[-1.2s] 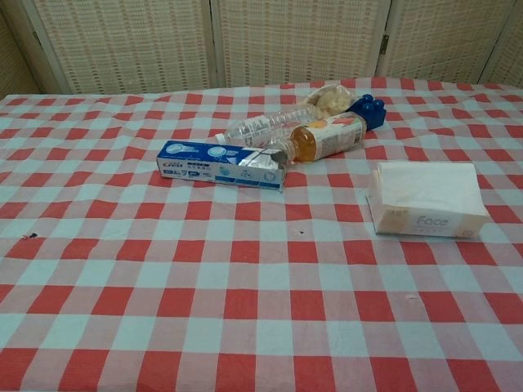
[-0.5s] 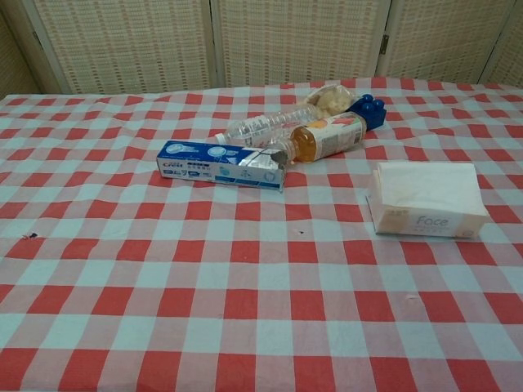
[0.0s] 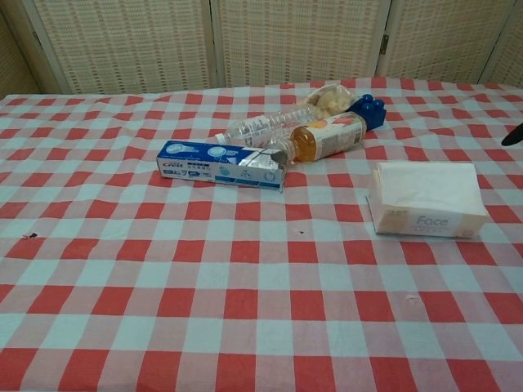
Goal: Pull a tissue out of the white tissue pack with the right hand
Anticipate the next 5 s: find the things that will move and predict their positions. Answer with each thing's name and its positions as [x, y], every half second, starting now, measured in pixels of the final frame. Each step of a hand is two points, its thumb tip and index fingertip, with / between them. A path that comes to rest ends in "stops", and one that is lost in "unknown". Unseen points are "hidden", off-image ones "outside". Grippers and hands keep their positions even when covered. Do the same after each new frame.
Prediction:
white tissue: [428, 185] [428, 185] [428, 185] [428, 184] [429, 183] [432, 186] [436, 183] [444, 163] [465, 131] [499, 155] [516, 217]
right robot hand: [521, 208]/[502, 144] [479, 224]/[450, 159] [445, 226]/[420, 165] [438, 213]/[422, 184] [439, 205]/[427, 190] [447, 188]/[440, 185] [455, 169]/[447, 167] [470, 131]/[460, 129] [487, 91]/[476, 89] outside outside

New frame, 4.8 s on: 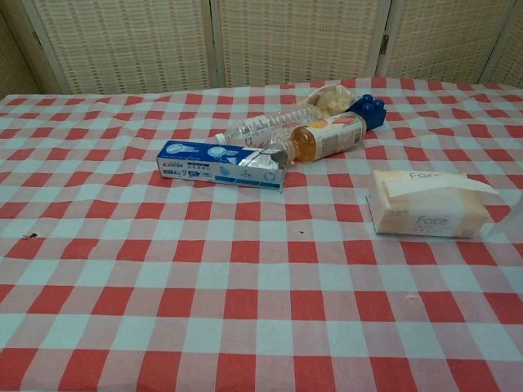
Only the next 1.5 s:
white tissue: [516, 217] hidden [503, 220] [501, 240]

